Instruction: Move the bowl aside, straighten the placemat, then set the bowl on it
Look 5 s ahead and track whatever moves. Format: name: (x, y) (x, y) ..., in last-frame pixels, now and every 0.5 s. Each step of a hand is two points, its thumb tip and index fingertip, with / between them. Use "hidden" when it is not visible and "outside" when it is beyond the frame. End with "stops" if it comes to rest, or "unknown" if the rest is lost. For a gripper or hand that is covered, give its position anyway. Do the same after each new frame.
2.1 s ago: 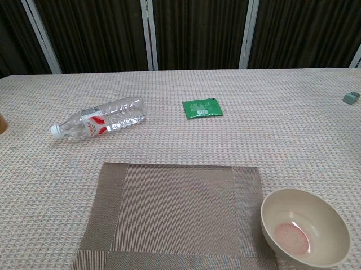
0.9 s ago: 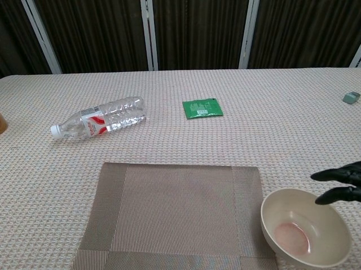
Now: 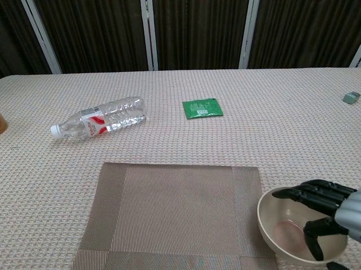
beige bowl: (302, 227) (287, 212) (296, 130) (308, 95) (320, 101) (323, 105) stops
left robot hand: outside outside outside outside outside outside outside (14, 257)/(29, 237) (43, 269)/(59, 261) (58, 269)/(72, 267) (67, 269)/(79, 268)
right robot hand: (328, 265)/(320, 259) (315, 226)/(308, 214) (325, 132)/(322, 121) (326, 92)/(324, 84) (332, 99)/(330, 81) (338, 107)/(333, 49) outside outside outside outside outside

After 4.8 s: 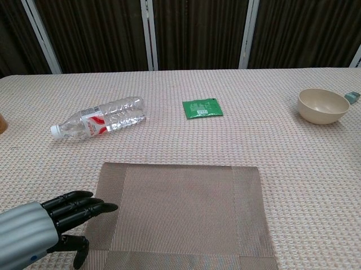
brown woven placemat: (178, 218) (178, 218) (178, 218) (179, 216) (179, 215) (181, 187) (173, 178) (170, 184) stops
left robot hand: (63, 269)/(76, 267) (72, 269)/(82, 269) (74, 269)/(82, 269) (75, 269)/(81, 269) (100, 207)/(102, 203) (117, 111)/(117, 106) (104, 78)/(104, 71) (61, 86)/(61, 43) outside outside outside
right robot hand: outside outside outside outside outside outside outside outside (360, 225)/(294, 174) (341, 247)/(268, 202) (310, 269)/(235, 229)

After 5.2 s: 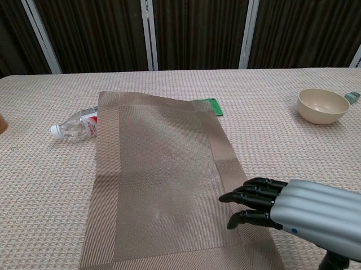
brown woven placemat: (170, 186) (170, 186) (166, 182) (165, 181) (169, 184) (204, 190) (250, 195) (259, 185) (257, 182) stops
right robot hand: (299, 269)/(228, 227) (279, 269)/(217, 228) (263, 259)/(214, 217) (257, 250)/(223, 224) (257, 249)/(251, 239) (303, 230)/(301, 222) (360, 194)/(359, 185) (360, 153)/(345, 139) (360, 152)/(313, 109) outside outside

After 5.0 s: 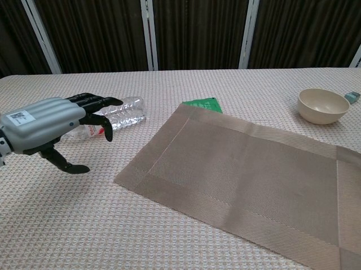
brown woven placemat: (257, 182) (257, 182) (259, 182) (259, 182) (256, 181) (236, 185) (203, 197) (183, 208) (175, 213) (172, 213) (172, 213)
left robot hand: (88, 169)/(109, 140) (109, 172)/(130, 147) (125, 175)/(145, 156) (132, 168)/(147, 156) (135, 163)/(142, 155) (113, 169)/(120, 161) (69, 202)/(79, 192) (40, 241)/(52, 229) (27, 268)/(40, 255) (21, 264)/(43, 238) (8, 269)/(72, 184)

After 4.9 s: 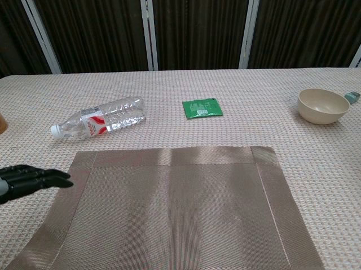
beige bowl: (323, 106) (323, 106) (323, 106) (323, 106) (323, 105) (326, 104) (318, 90) (271, 106) (206, 166) (182, 183) (183, 193)
right robot hand: outside outside outside (357, 120)/(351, 98) (338, 127)/(329, 107) (332, 120)/(330, 104) (322, 108)/(322, 92) (287, 130)/(284, 114) (236, 191)/(231, 183) (214, 207)/(194, 190) (226, 220)/(151, 172)

